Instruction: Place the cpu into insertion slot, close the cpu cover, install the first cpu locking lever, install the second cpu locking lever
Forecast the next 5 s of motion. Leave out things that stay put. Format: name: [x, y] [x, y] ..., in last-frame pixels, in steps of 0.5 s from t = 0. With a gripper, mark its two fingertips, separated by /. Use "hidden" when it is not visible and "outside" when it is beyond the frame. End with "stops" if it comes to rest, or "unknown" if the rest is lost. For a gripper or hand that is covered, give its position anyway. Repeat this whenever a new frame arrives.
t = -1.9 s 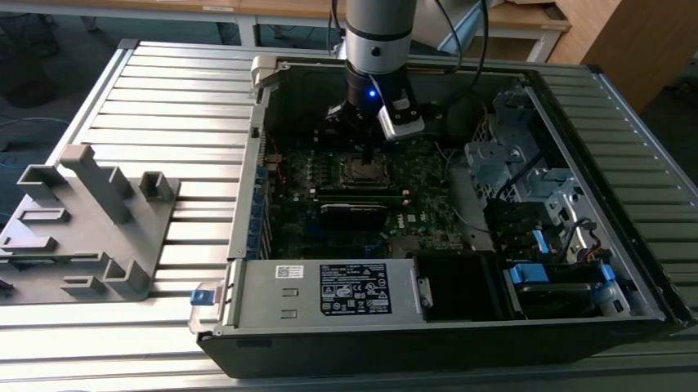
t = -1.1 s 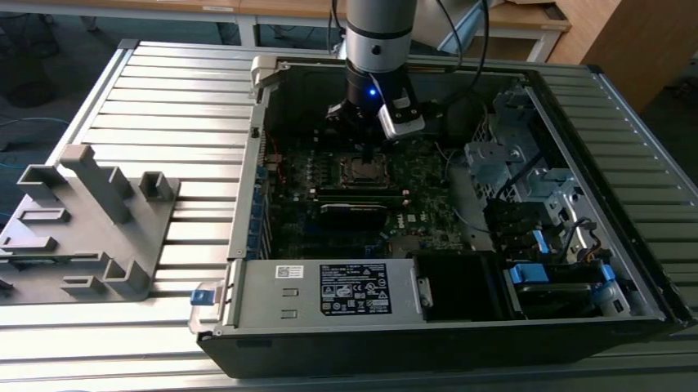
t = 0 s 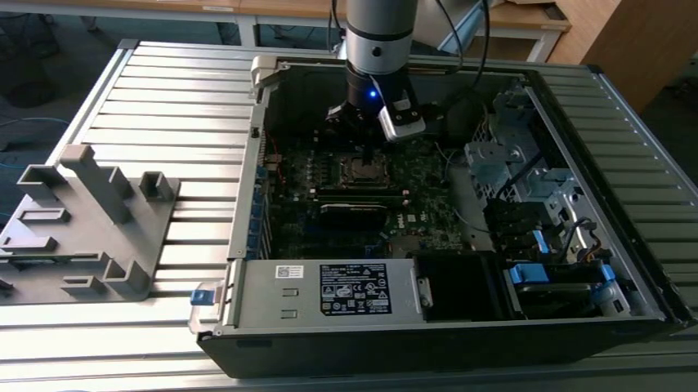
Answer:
gripper: [367, 164]/[367, 164] [368, 172]/[368, 172] [368, 173]/[368, 173] [368, 174]/[368, 174] [369, 175]/[368, 175] stops

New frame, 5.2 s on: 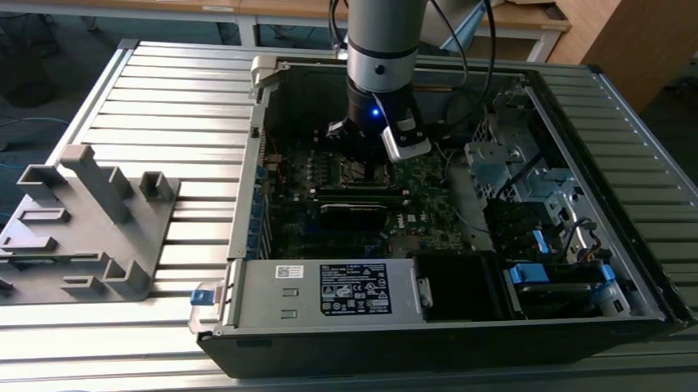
gripper: [369, 180]/[369, 180] [369, 180]/[369, 180] [369, 179]/[369, 179] [370, 177]/[369, 177] [369, 177]/[369, 177] [364, 175]/[364, 175] [363, 174]/[362, 174] [362, 174]/[362, 174] [362, 175]/[362, 175] [358, 175]/[358, 175] [354, 176]/[354, 176]

